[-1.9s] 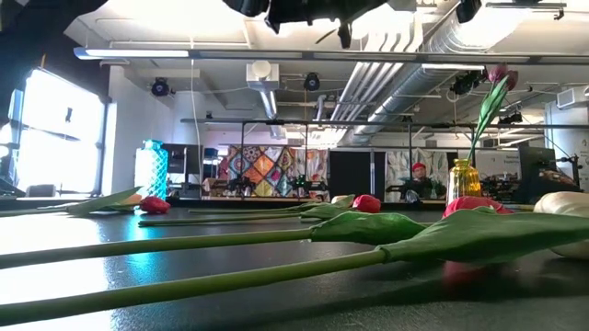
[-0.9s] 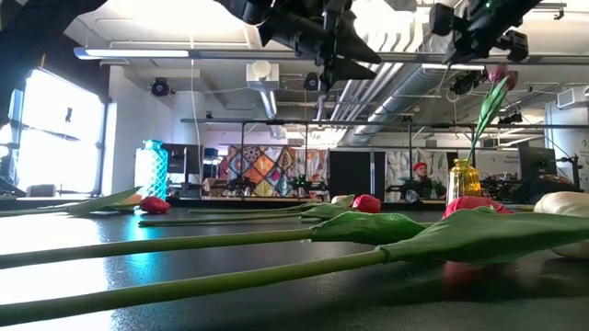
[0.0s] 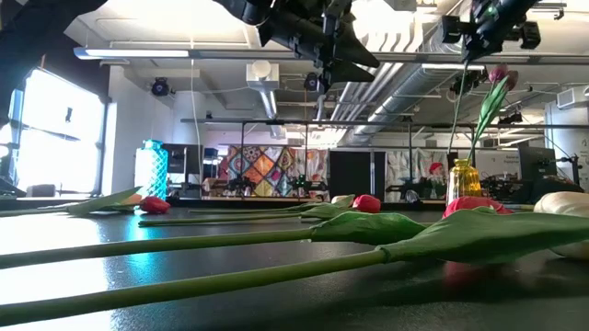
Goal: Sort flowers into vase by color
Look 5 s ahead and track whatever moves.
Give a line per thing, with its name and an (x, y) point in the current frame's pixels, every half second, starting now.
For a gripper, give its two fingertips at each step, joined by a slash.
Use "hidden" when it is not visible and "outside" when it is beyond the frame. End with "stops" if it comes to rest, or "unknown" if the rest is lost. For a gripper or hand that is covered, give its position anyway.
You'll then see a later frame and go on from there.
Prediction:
purple tulip: (462, 85) (471, 99) (463, 86) (459, 100) (456, 115) (453, 133) (452, 138) stops
left gripper: (379, 64)/(375, 78) (379, 63)/(375, 77) (379, 63)/(375, 77) (373, 71)/(367, 84) (368, 77)/(361, 88) (364, 80)/(359, 89) (368, 78)/(362, 87) (379, 75)/(372, 86) (393, 70)/(381, 82) (387, 63)/(375, 77) (344, 75)/(333, 87)
right gripper: (463, 62)/(468, 63) (467, 83)/(474, 85) (461, 63)/(467, 64) (455, 82)/(462, 83) (447, 78)/(456, 81) (436, 38)/(449, 48) (426, 30)/(436, 43) (404, 35)/(411, 48) (407, 26)/(410, 41) (430, 26)/(433, 42) (443, 58)/(449, 75)

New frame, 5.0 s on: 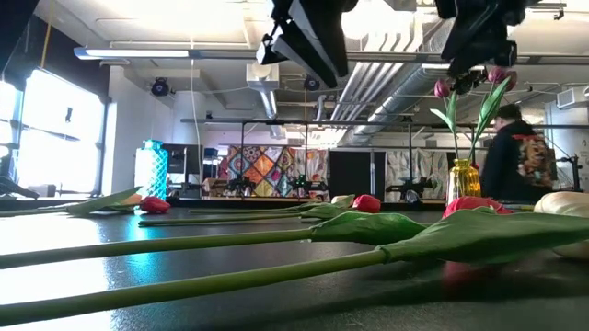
red tulip: (278, 213) (278, 213) (278, 213) (278, 213) (275, 213) (275, 212) (301, 201) (310, 189) (318, 205) (322, 214) (322, 214)
left gripper: (344, 75)/(333, 87) (332, 134)/(319, 141) (332, 182)/(316, 187) (346, 193)/(333, 196) (350, 210)/(341, 209) (344, 216)/(340, 215) (361, 189)/(357, 188) (366, 173)/(363, 171) (340, 190)/(330, 191) (338, 202)/(324, 204) (355, 211)/(344, 210)
right gripper: (443, 58)/(449, 75) (441, 74)/(450, 95) (439, 79)/(449, 99) (432, 88)/(444, 106) (431, 94)/(443, 111) (432, 95)/(444, 111) (432, 95)/(444, 111) (432, 95)/(444, 111) (435, 100)/(447, 115) (436, 104)/(449, 119) (435, 107)/(448, 120)

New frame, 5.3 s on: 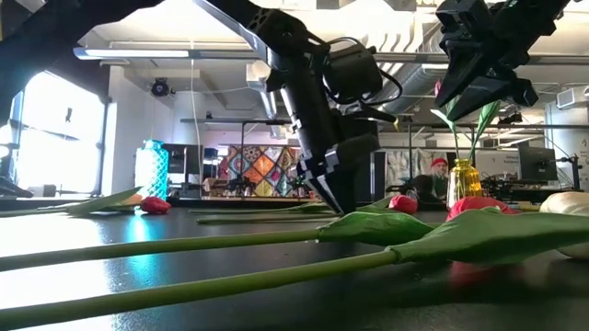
red tulip: (322, 214) (339, 204) (324, 147) (271, 110) (219, 74) (197, 77) (183, 90) (169, 103) (166, 121) stops
left gripper: (352, 219)/(346, 218) (366, 207)/(362, 205) (345, 146)/(341, 146) (289, 103)/(285, 104) (232, 59)/(229, 63) (209, 55)/(207, 59) (195, 61)/(192, 65) (180, 67)/(178, 71) (176, 47)/(166, 58) (166, 17)/(158, 23) (162, 0)/(156, 0)
right gripper: (435, 107)/(448, 120) (430, 101)/(442, 117) (408, 78)/(420, 95) (405, 84)/(417, 98) (403, 89)/(414, 102) (402, 90)/(413, 103) (402, 90)/(413, 104) (401, 90)/(412, 104) (406, 92)/(417, 106) (424, 98)/(435, 113) (445, 102)/(455, 118)

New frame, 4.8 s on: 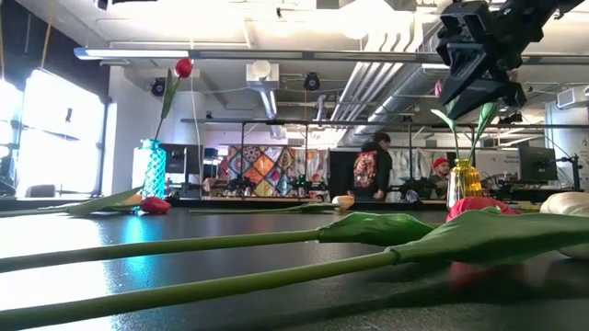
red tulip: (294, 235) (294, 235) (294, 235) (294, 235) (294, 235) (294, 235) (294, 235) (293, 235) (318, 189) (308, 59) (308, 0)
white tulip: (374, 258) (374, 258) (374, 258) (374, 258) (374, 258) (374, 258) (374, 258) (374, 258) (388, 261) (379, 260) (379, 260)
left gripper: (162, 0)/(156, 0) outside outside (313, 0)/(303, 17) (311, 48)/(292, 89) (308, 187)/(280, 216) (335, 237)/(300, 256) (306, 258)/(299, 260) (363, 208)/(353, 209) (357, 63)/(352, 65) outside
right gripper: (440, 103)/(449, 119) (453, 101)/(463, 116) (464, 102)/(473, 117) (467, 103)/(474, 117) (469, 102)/(475, 116) (467, 102)/(474, 116) (467, 102)/(474, 116) (467, 102)/(474, 116) (467, 100)/(473, 115) (447, 6)/(451, 30) outside

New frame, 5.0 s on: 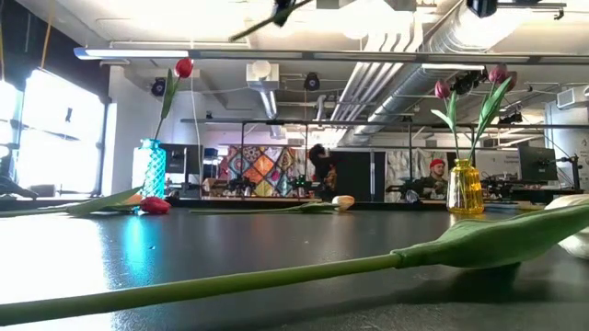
red tulip: (308, 0) (308, 0) hidden (314, 7) (262, 4) (210, 0) (176, 15) (141, 29) (147, 38) (170, 37) (179, 38)
left gripper: outside outside outside outside outside outside outside (145, 4)/(143, 7) (161, 17)/(158, 21) (185, 8)/(182, 12) (190, 9)/(188, 13)
right gripper: outside outside outside outside outside outside outside (379, 0)/(382, 26) (378, 2)/(382, 29) (373, 14)/(381, 42) (356, 33)/(368, 59)

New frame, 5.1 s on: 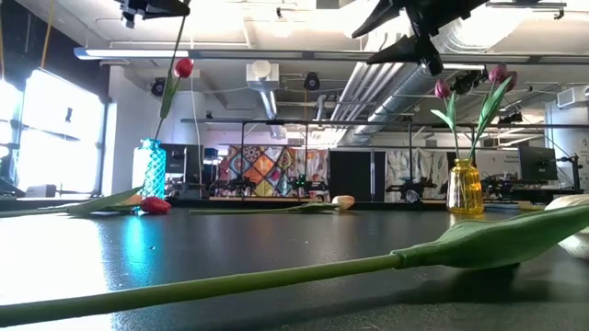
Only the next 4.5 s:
red tulip: (179, 39) (169, 52) (174, 70) (171, 81) (168, 100) (165, 116) stops
left gripper: (190, 10)/(188, 14) (179, 36)/(177, 39) (184, 49)/(181, 52) (183, 59)/(180, 62) (181, 58)/(174, 62) (177, 49)/(167, 55) (165, 24)/(157, 33) (153, 73)/(148, 83) (135, 124)/(128, 130) (118, 175)/(109, 176)
right gripper: (352, 37)/(365, 63) (341, 34)/(356, 60) (341, 34)/(355, 60) (341, 33)/(355, 60) (341, 31)/(354, 59) (342, 42)/(356, 70) (344, 97)/(367, 120) (333, 108)/(355, 134) (338, 109)/(360, 135) (343, 111)/(366, 137)

